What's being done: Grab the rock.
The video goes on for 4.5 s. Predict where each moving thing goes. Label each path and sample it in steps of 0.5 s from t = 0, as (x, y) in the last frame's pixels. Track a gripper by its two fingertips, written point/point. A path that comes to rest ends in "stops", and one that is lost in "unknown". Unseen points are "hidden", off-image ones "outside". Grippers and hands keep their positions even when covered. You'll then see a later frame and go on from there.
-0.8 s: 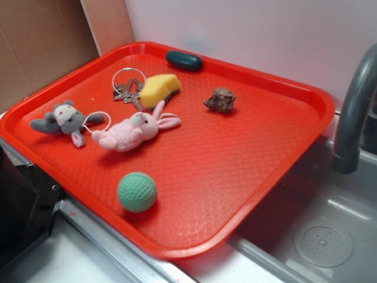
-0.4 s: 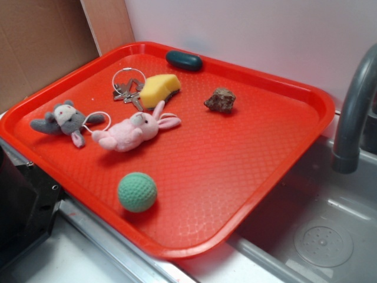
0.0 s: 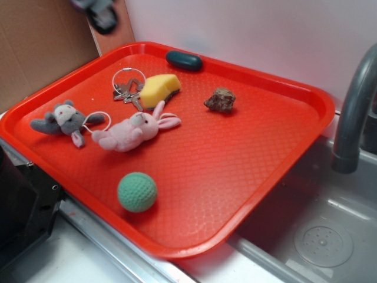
brown rock: (220, 100) (220, 100) (221, 100) (224, 99) (227, 101) (229, 101) stops
robot's right gripper: (94, 14)/(112, 28) (186, 61)/(198, 81) (205, 99)/(216, 122) (203, 102)/(219, 124) (209, 113)/(225, 135) (209, 112)/(226, 137) (189, 71)/(208, 93) (205, 57)/(221, 76) (225, 86)/(237, 107) (234, 105)/(244, 123)

